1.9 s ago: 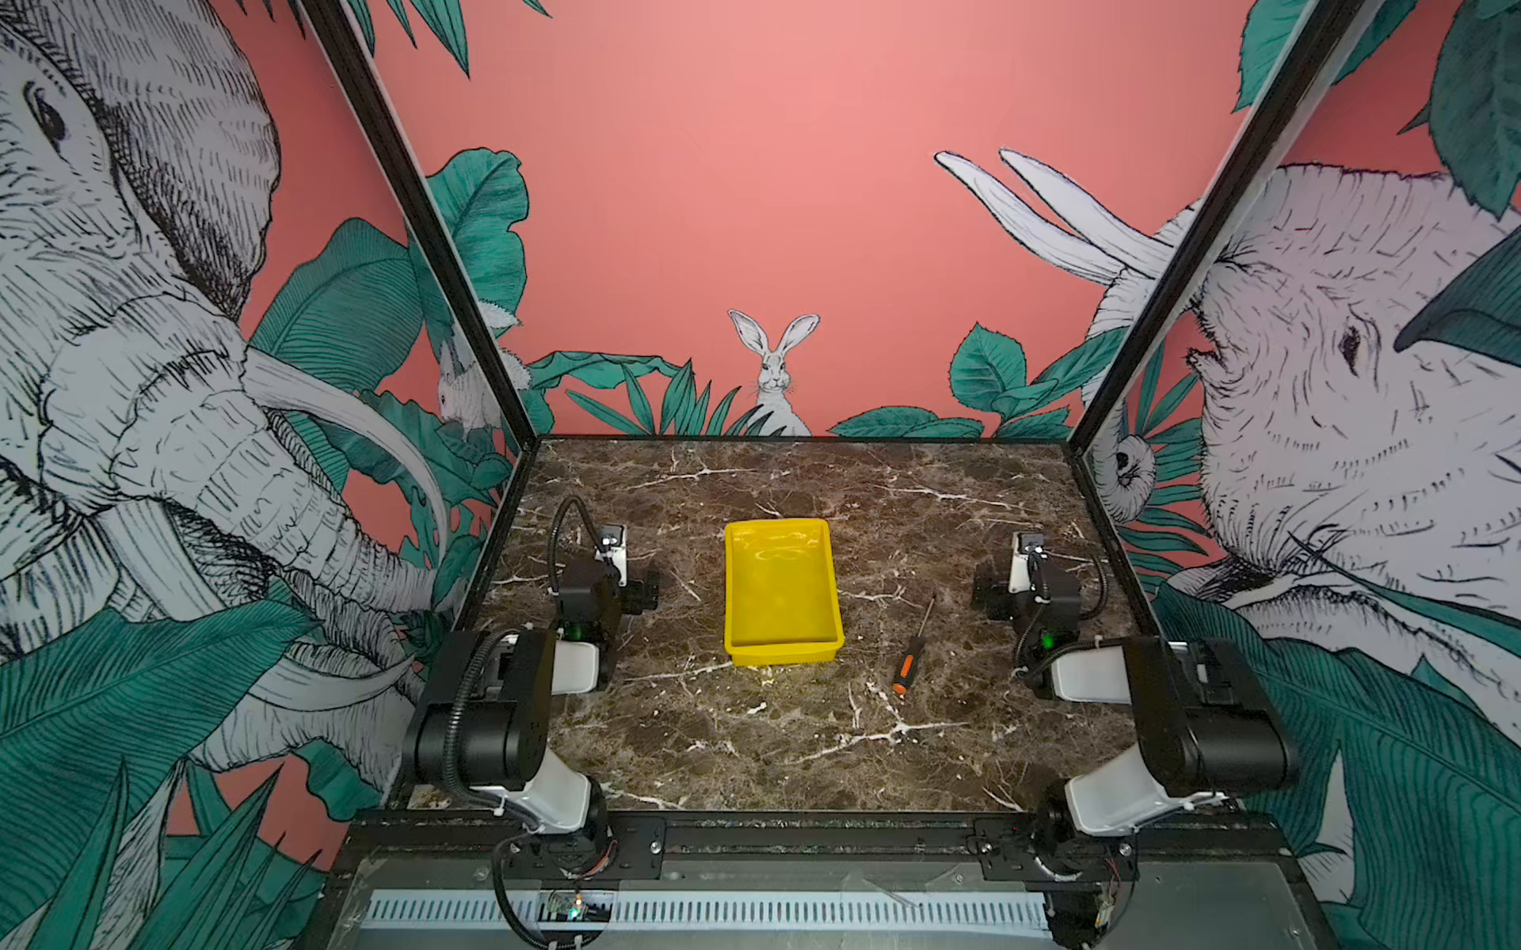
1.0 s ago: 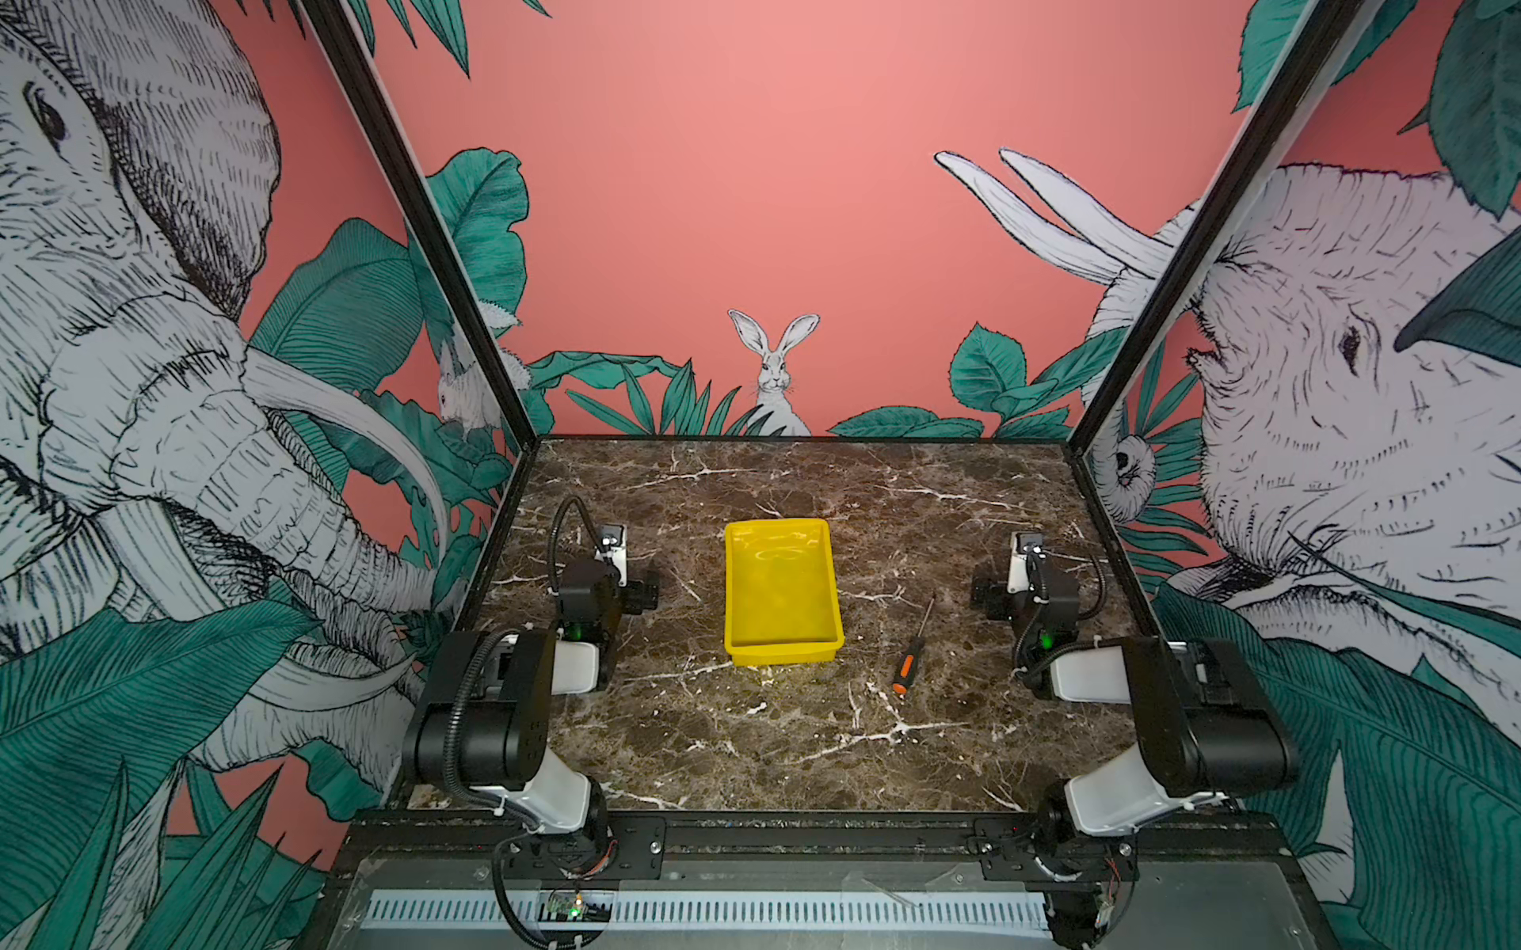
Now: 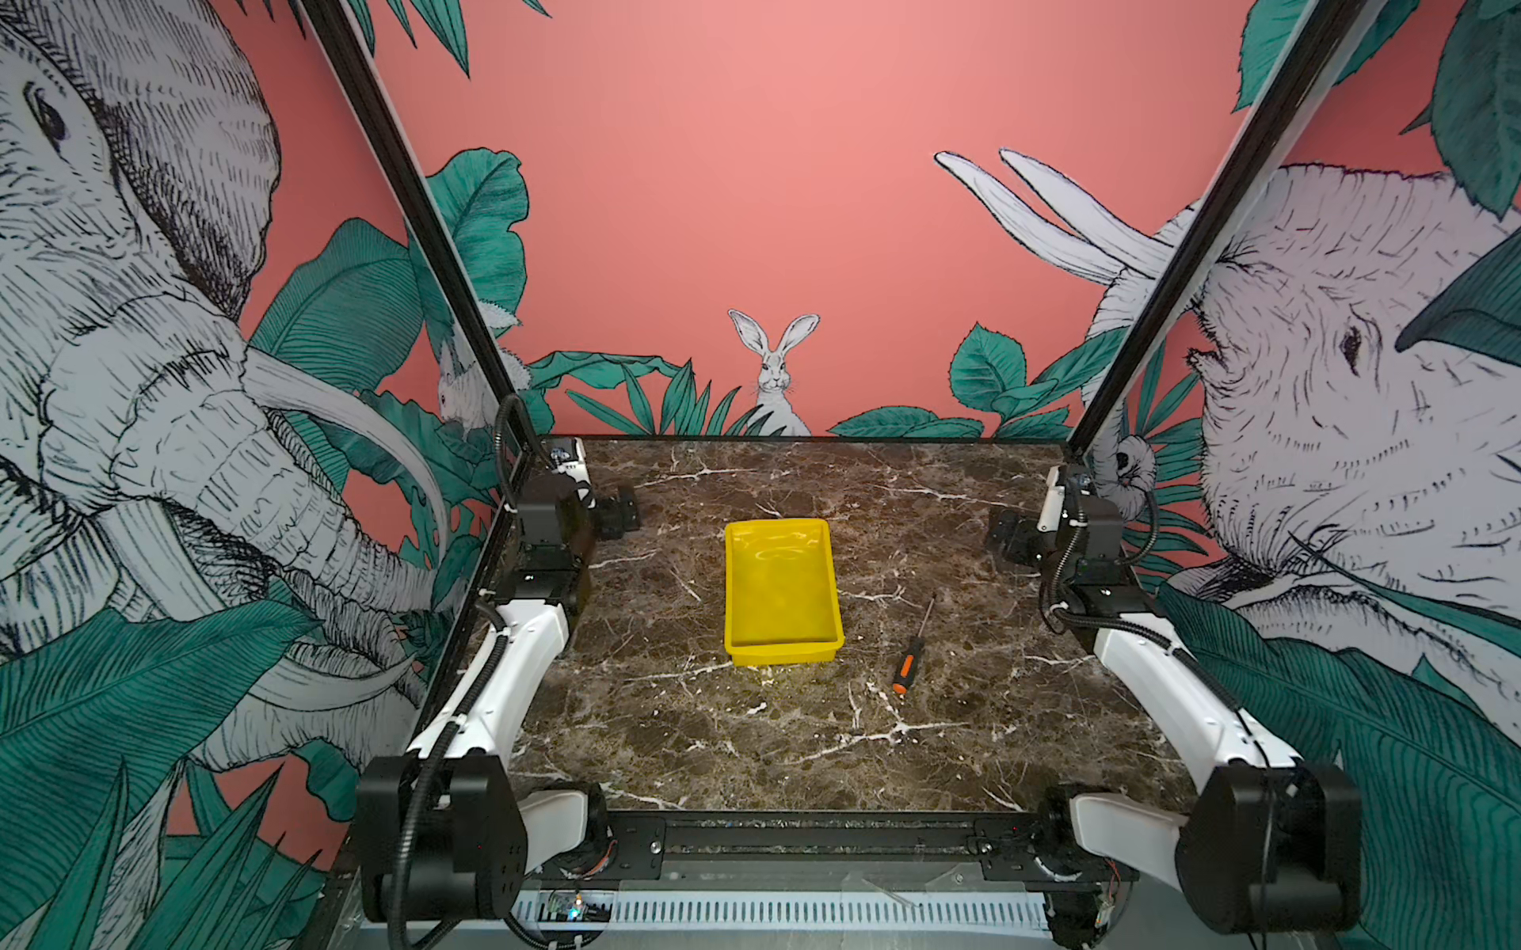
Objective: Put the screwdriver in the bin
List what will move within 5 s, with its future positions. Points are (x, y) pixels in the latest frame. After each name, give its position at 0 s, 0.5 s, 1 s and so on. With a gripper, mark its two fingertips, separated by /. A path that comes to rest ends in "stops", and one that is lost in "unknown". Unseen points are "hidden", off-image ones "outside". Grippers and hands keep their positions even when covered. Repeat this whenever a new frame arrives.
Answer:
black and orange screwdriver: (910, 653) (910, 653) (910, 653) (910, 653) (908, 653) (908, 653) (910, 619) (859, 586) (796, 589) (794, 599) (794, 605)
left gripper: (556, 503)/(589, 503) (568, 484)/(611, 484) (594, 504)/(639, 504) (592, 506)/(637, 506) (591, 513)/(636, 513) (590, 539)/(633, 539) (591, 565)/(634, 565) (596, 570)/(638, 570) (597, 570)/(639, 570) (597, 570)/(639, 570) (585, 562)/(630, 562)
right gripper: (1034, 527)/(1067, 530) (972, 570)/(1012, 568) (905, 630)/(942, 628) (891, 653)/(925, 652) (893, 660)/(919, 658) (899, 660)/(916, 658) (903, 626)/(917, 624) (854, 597)/(868, 590) (793, 603)/(808, 593) (792, 611)/(806, 602) (790, 615)/(806, 605)

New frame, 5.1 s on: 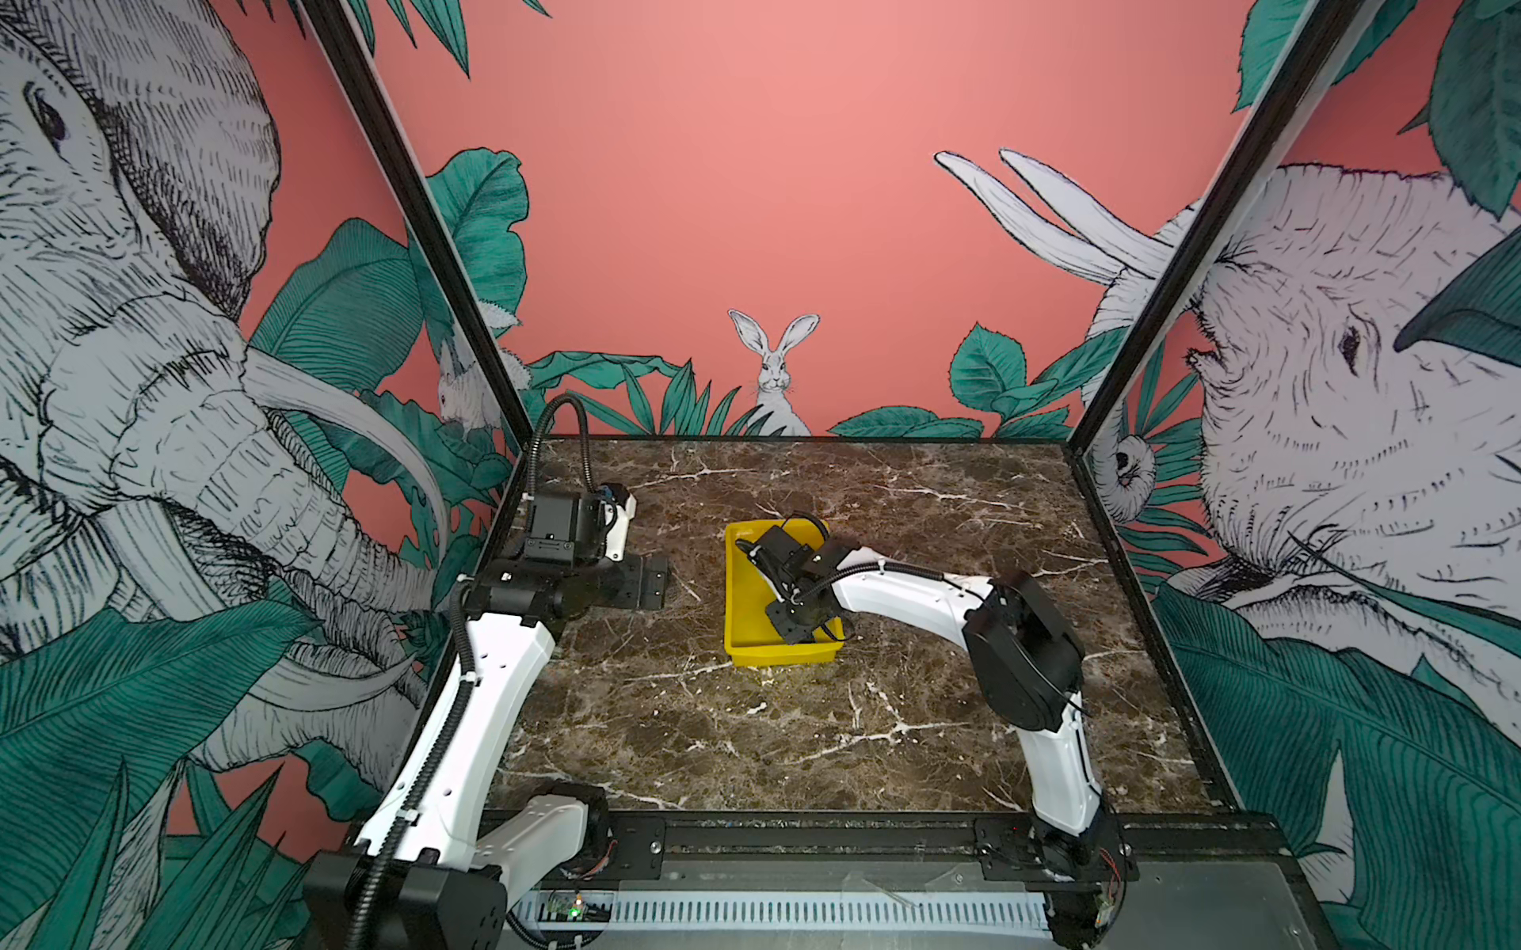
left gripper: (582, 560)/(627, 560) (568, 560)/(613, 560) (566, 551)/(611, 551) (577, 553)/(618, 553) (583, 559)/(620, 559) (589, 560)/(622, 560) (594, 560)/(625, 560) (601, 570)/(628, 570) stops
right gripper: (789, 615)/(806, 606) (791, 601)/(820, 584) (841, 575)/(877, 558) (969, 564)/(1008, 558) (999, 583)/(1035, 579) (995, 585)/(1026, 581) (991, 577)/(1020, 572) (1006, 576)/(1031, 574) (1006, 590)/(1029, 589) stops

